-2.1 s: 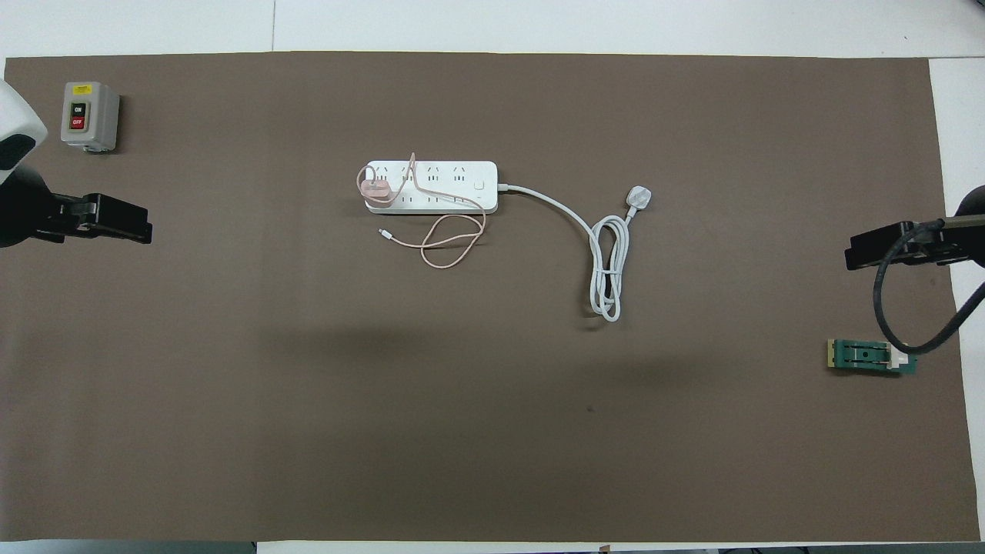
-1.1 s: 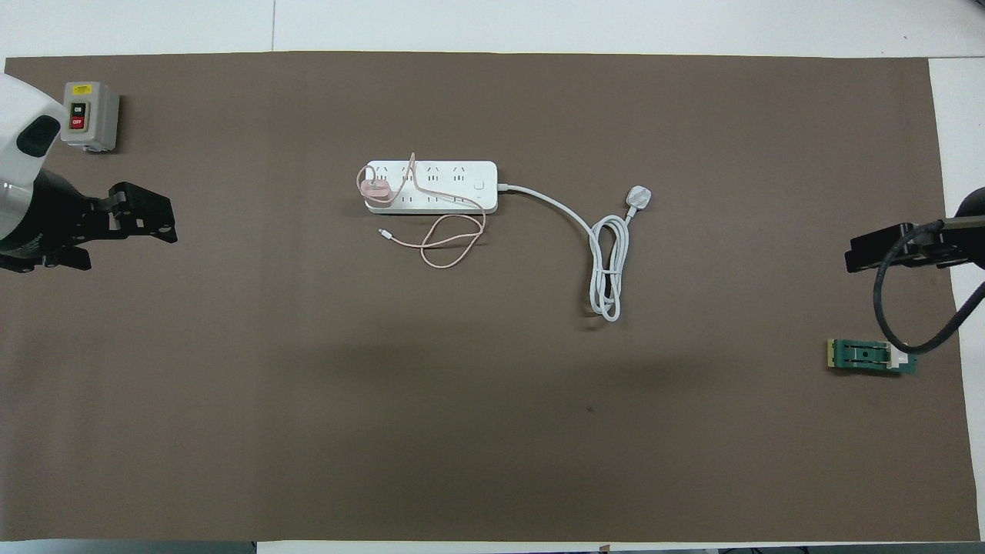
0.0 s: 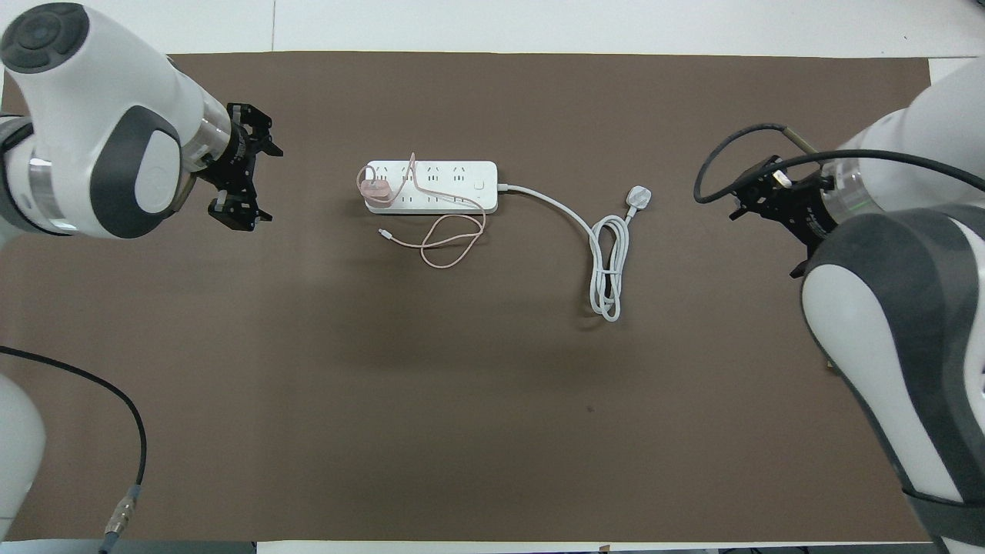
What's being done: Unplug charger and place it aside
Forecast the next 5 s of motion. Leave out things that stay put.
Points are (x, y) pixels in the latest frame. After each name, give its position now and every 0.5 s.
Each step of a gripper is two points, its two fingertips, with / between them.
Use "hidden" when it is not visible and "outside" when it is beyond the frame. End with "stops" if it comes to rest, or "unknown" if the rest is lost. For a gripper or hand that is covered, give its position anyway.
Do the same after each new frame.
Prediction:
robot's left gripper: (274, 154)/(264, 213) (324, 150)/(323, 204) (349, 146)/(352, 200) (368, 163)/(369, 216) stops
robot's right gripper: (795, 267)/(739, 214) (676, 225)/(648, 163) (589, 186)/(581, 122) (536, 174)/(533, 116) (501, 190)/(495, 136) (475, 218)/(466, 168) (483, 215)/(473, 165) (474, 206)/(468, 155) stops

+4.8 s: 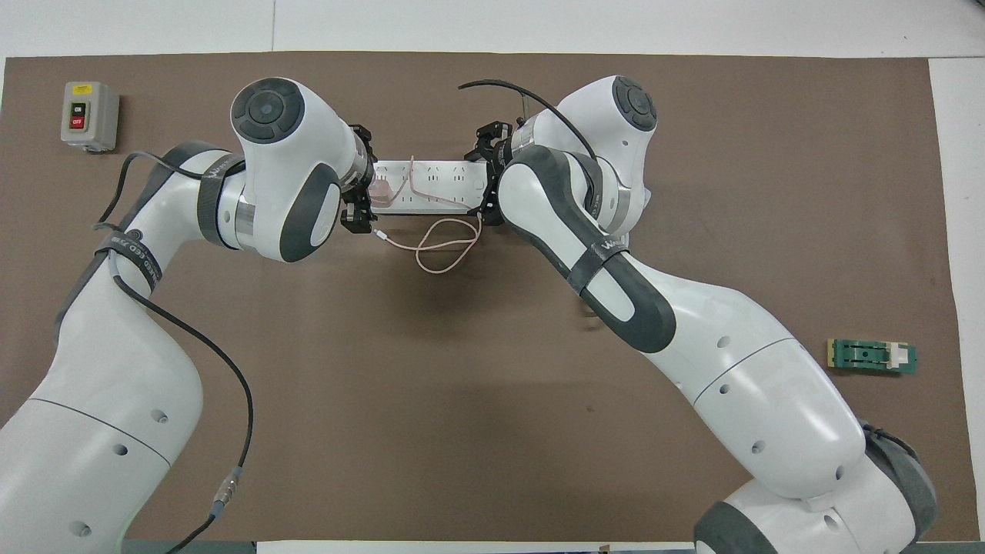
pink charger with cable: (375, 189) (375, 189) (375, 189) (375, 189) (375, 191) (375, 191) (364, 190) (144, 216) (124, 248) (154, 250) (162, 251)
robot's left gripper: (369, 160)/(370, 214) (370, 159)/(371, 213) (371, 160)/(372, 214) (375, 170)/(375, 214) (376, 187)/(376, 205) (375, 186)/(374, 204) (279, 178)/(275, 198) (95, 202)/(83, 222) (135, 241)/(120, 258) (150, 213)/(100, 257) (135, 219)/(70, 255)
robot's right gripper: (472, 210)/(469, 160) (474, 212)/(472, 162) (473, 210)/(471, 163) (473, 210)/(471, 163) (473, 210)/(471, 163) (473, 210)/(472, 163) (473, 210)/(471, 162) (481, 199)/(477, 144) (553, 185)/(534, 124) (704, 208)/(641, 175) (843, 228)/(763, 223)

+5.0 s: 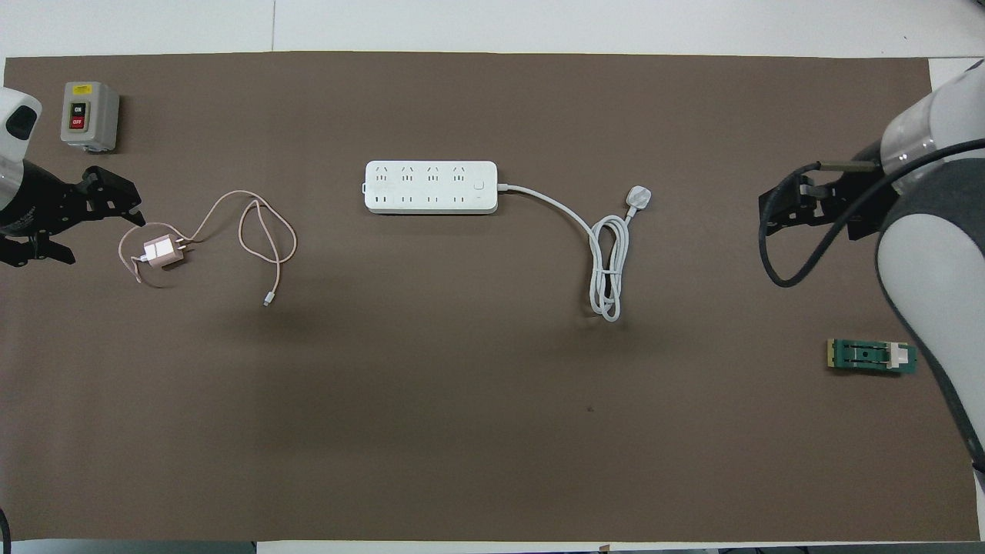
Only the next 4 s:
robot's left gripper: (134, 219)/(69, 254) (131, 229)/(60, 256) (150, 222)/(73, 243) (155, 227)/(77, 245) (148, 231)/(71, 251) (159, 258)/(82, 277) (158, 258)/(81, 267) stops
robot's right gripper: (849, 230)/(769, 226) (940, 254)/(859, 246) (958, 249)/(872, 245) (954, 227)/(870, 231) (947, 228)/(863, 234) (940, 230)/(857, 235) (939, 234)/(856, 234) (933, 245)/(851, 245) (929, 247)/(848, 246)

